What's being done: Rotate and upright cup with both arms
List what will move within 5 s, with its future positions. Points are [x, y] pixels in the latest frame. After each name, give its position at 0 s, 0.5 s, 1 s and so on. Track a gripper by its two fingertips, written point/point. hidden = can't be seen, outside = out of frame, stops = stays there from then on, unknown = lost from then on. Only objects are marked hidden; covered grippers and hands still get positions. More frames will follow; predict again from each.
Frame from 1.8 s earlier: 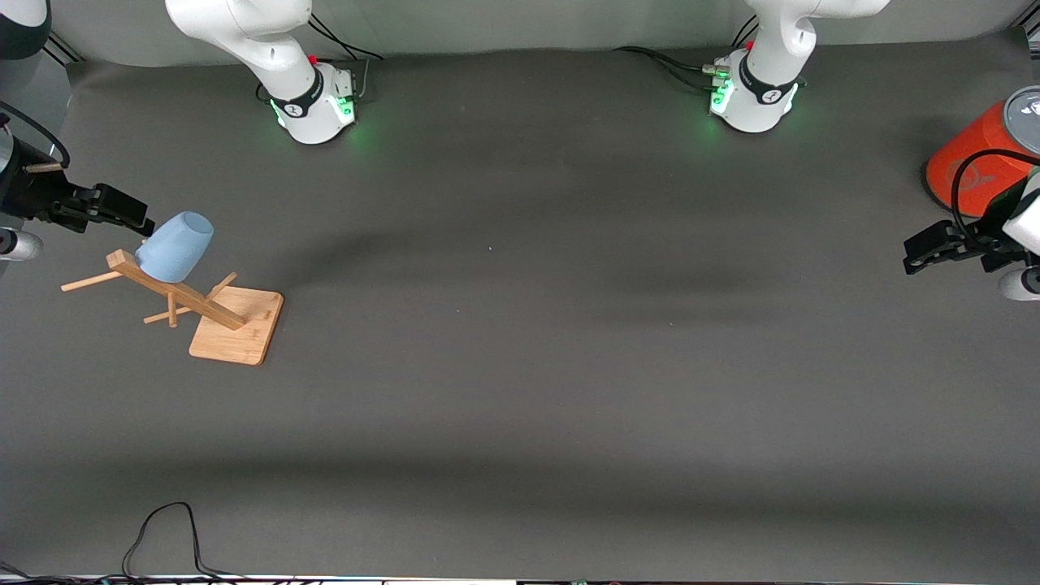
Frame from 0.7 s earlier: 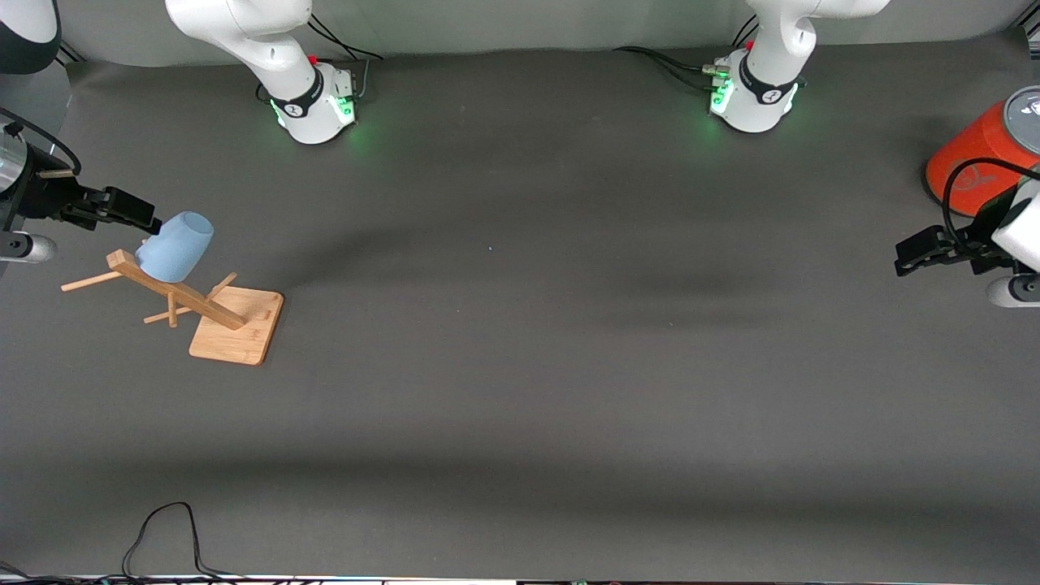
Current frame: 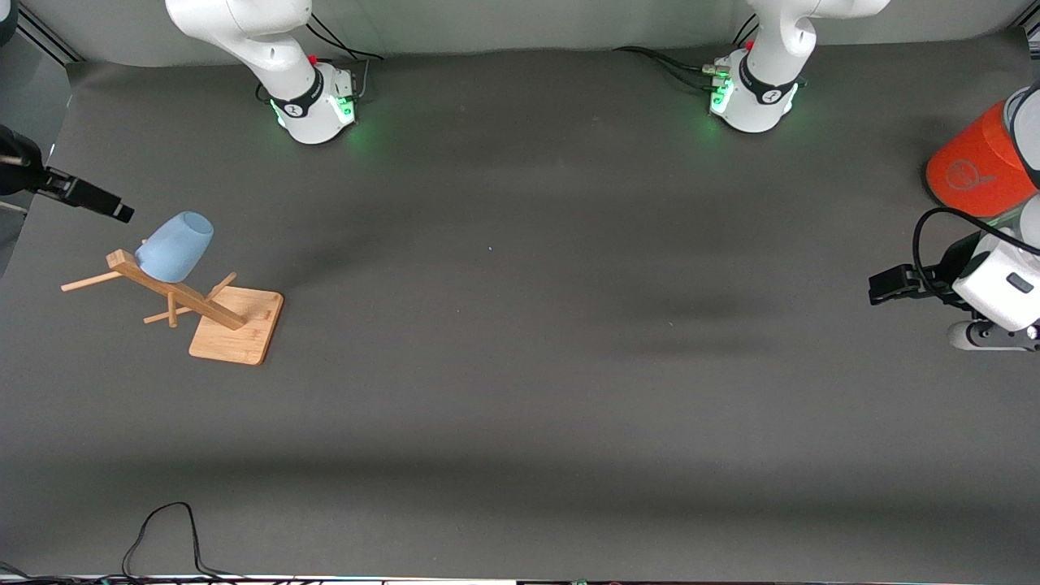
light blue cup: [176, 247] [176, 247] [176, 247] [176, 247] [177, 248] [180, 245] [184, 227] [254, 194] [374, 184] [494, 202] [557, 229]
robot's right gripper: [79, 199]/[128, 217] [78, 201]/[111, 235] [128, 221]/[153, 258] [155, 230]/[178, 266] [164, 236]/[185, 270] [168, 240]/[186, 270] [165, 218]/[184, 250] [234, 179]/[253, 215] [372, 167]/[385, 206] [483, 188]/[489, 227] [560, 207]/[563, 242]

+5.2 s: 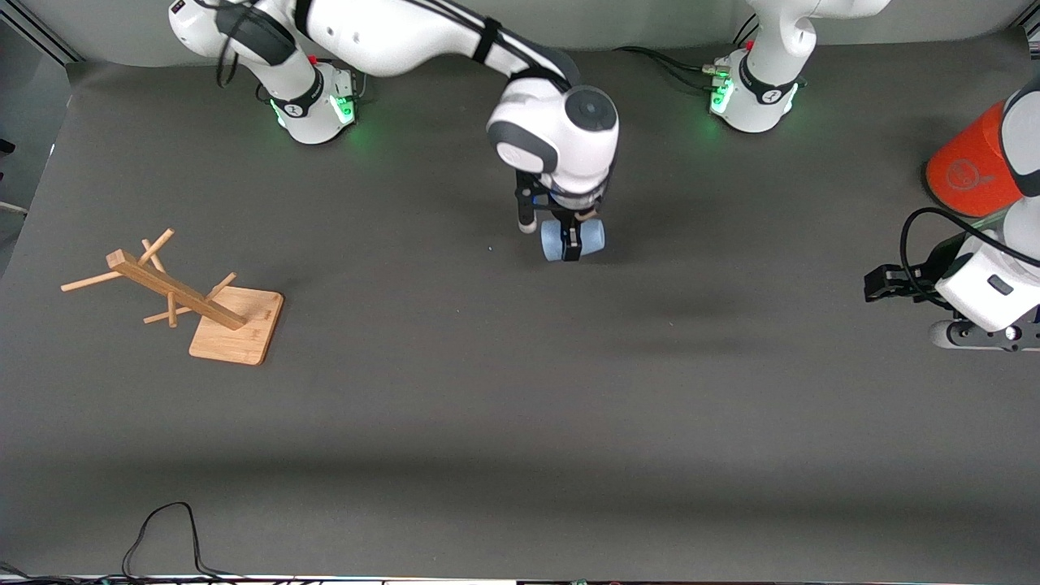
light blue cup: [572, 239] [576, 251] [578, 262] [577, 269] [578, 276] stops
robot's left gripper: [868, 295]/[914, 296] [885, 297]/[887, 297] [865, 295]/[911, 297] [859, 293]/[925, 296] [859, 293]/[924, 296] [842, 292]/[908, 296] [727, 278]/[791, 275] [595, 273]/[652, 263] [541, 264]/[588, 258] [537, 276]/[575, 277] [543, 285]/[578, 290]
robot's right gripper: [563, 222]/[566, 256] [565, 241]/[568, 273] [566, 247]/[569, 280] [567, 249]/[570, 286] [560, 223]/[561, 266] [444, 204]/[457, 256] [291, 205]/[323, 254] [159, 219]/[206, 254] [91, 238]/[147, 255] [82, 254]/[143, 258] [72, 261]/[136, 260]

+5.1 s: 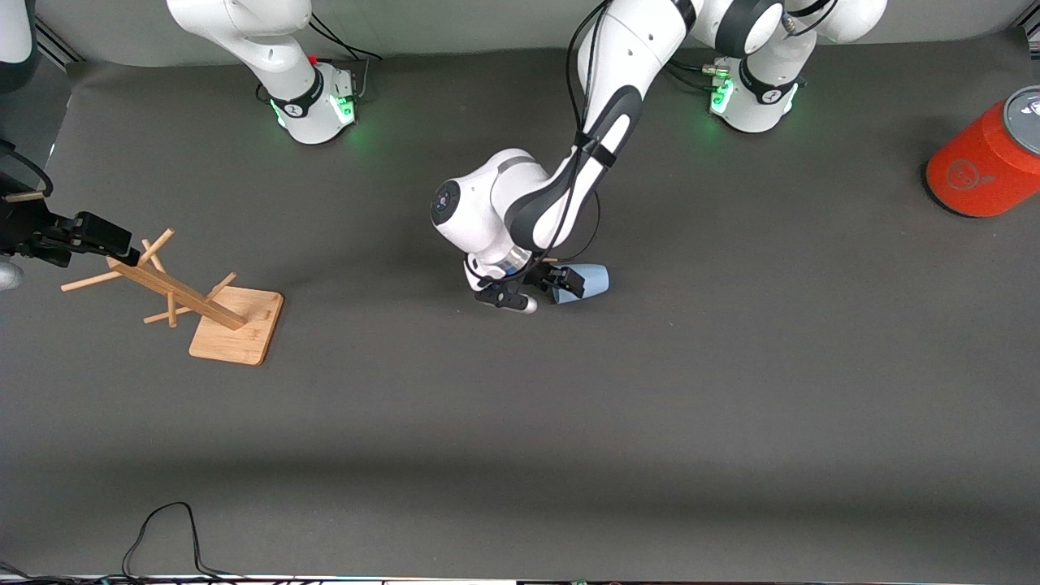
light blue cup: [580, 283] [580, 283] [586, 285] [605, 289] hidden hidden hidden [568, 322] [571, 322] [570, 321] [563, 313]
robot's left gripper: [546, 286]/[580, 293] [562, 293]/[583, 299] [579, 295]/[582, 296] [625, 313]/[629, 314] [658, 283]/[663, 284] [670, 273]/[675, 273] [613, 317]/[617, 318] [580, 332]/[584, 332] [585, 331]/[589, 331] [584, 334]/[587, 335] [577, 329]/[580, 330]

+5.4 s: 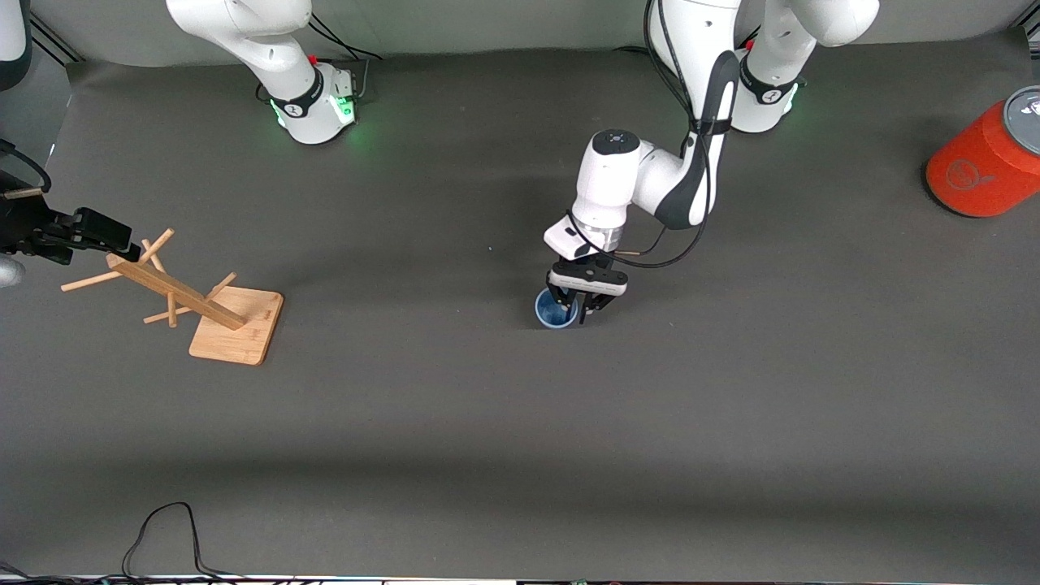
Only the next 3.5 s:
robot's left gripper: [566, 319]/[577, 320] [550, 309]/[593, 316] [556, 307]/[604, 310] [585, 318]/[639, 321] [700, 315]/[763, 319] [802, 300]/[869, 303] [875, 284]/[943, 282] [898, 239]/[965, 231]

